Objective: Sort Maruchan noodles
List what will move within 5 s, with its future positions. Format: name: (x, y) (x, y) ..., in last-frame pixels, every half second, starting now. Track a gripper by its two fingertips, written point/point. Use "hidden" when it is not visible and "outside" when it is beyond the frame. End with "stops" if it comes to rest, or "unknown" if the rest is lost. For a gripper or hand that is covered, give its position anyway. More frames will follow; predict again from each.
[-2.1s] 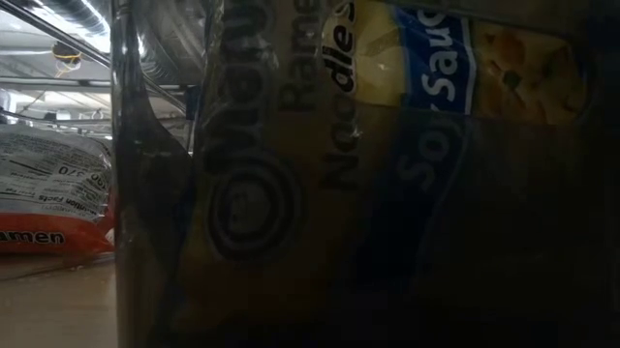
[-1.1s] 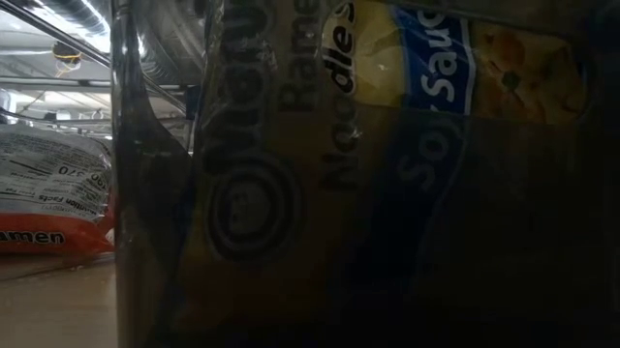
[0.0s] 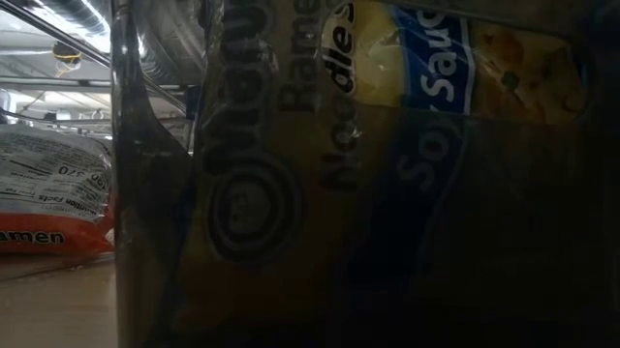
left gripper: outside outside outside outside outside outside outside outside outside (25, 38)/(76, 43) (36, 70)/(89, 72)

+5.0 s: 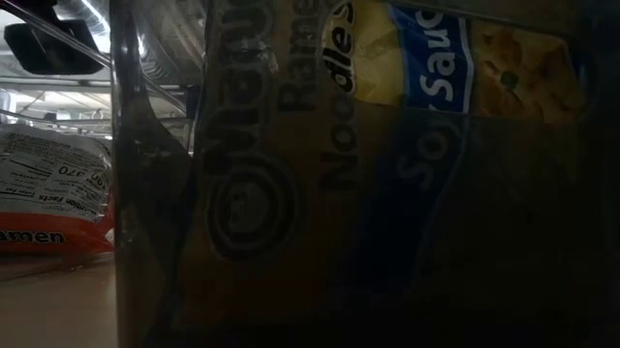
left gripper: (37, 72)/(89, 72) (46, 85)/(97, 82) (50, 93)/(102, 89) (91, 53)/(165, 75) outside outside outside outside (102, 46)/(170, 34) (106, 54)/(175, 45) (110, 59)/(180, 52)

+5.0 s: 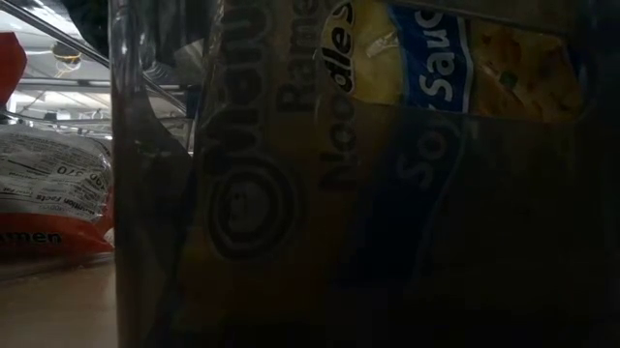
orange chicken ramen packet: hidden hidden hidden hidden hidden hidden (100, 11) (92, 29) (84, 46) (76, 64) (69, 84)
left gripper: (108, 60)/(179, 53) (130, 47)/(191, 40) (156, 33)/(199, 24) (161, 28)/(202, 20) (165, 24)/(203, 17) outside outside outside outside (92, 42)/(155, 41) (94, 35)/(157, 31)

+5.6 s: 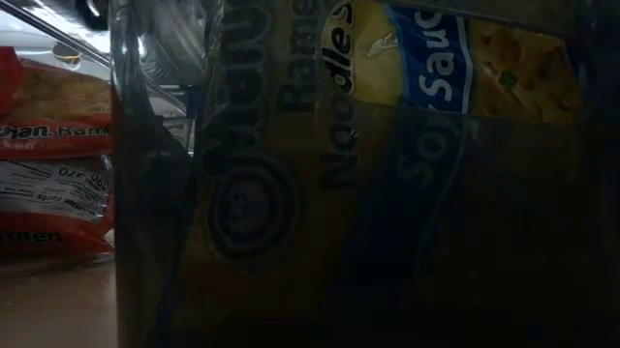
left gripper: (97, 27)/(160, 19) outside outside outside outside outside outside outside (155, 75)/(199, 72) (121, 75)/(187, 99) (112, 88)/(182, 119)

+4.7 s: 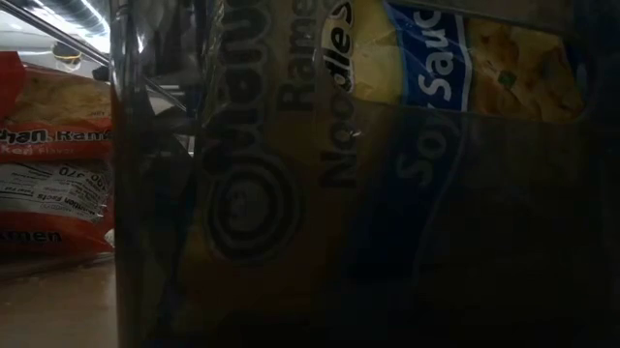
orange chicken ramen packet: (60, 112) (60, 112) (60, 112) (66, 110) (64, 112) (60, 115) (62, 119) (63, 122) (62, 128) (58, 133) (58, 133)
left gripper: (99, 75)/(179, 116) (121, 97)/(184, 121) (141, 97)/(188, 113) (153, 85)/(193, 92) (145, 68)/(189, 68) (131, 51)/(182, 47) (109, 39)/(173, 42) (86, 28)/(164, 36) (89, 55)/(166, 65) (131, 83)/(186, 91) (165, 63)/(203, 68)

